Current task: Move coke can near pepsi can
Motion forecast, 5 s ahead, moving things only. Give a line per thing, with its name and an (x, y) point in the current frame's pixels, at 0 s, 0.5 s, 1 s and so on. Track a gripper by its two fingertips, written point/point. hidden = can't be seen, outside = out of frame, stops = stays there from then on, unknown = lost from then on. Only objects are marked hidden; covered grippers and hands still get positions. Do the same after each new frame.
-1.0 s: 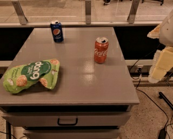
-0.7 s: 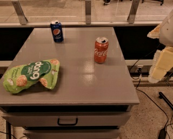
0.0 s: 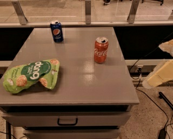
robot gripper: (145, 85)/(160, 46) (138, 91)/(161, 59) (134, 81)/(160, 51) (129, 72)/(157, 44) (122, 70)/(149, 44) (114, 67)/(140, 44) (108, 64)/(132, 43) (103, 62)/(125, 43) (97, 59)/(118, 42) (94, 58)/(112, 42) (90, 58)/(105, 42)

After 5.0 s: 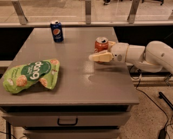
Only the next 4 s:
red coke can: (101, 50) (99, 50) (98, 44) (94, 37) (88, 32) (81, 30) (75, 29) (71, 30) (67, 33)
robot gripper: (90, 58)/(105, 42) (89, 55)/(100, 44) (89, 48)/(97, 39) (85, 40)/(94, 32) (80, 36)/(88, 28) (74, 33)/(81, 25) (68, 32)/(75, 25) (63, 33)/(71, 26) (58, 36)/(66, 29)

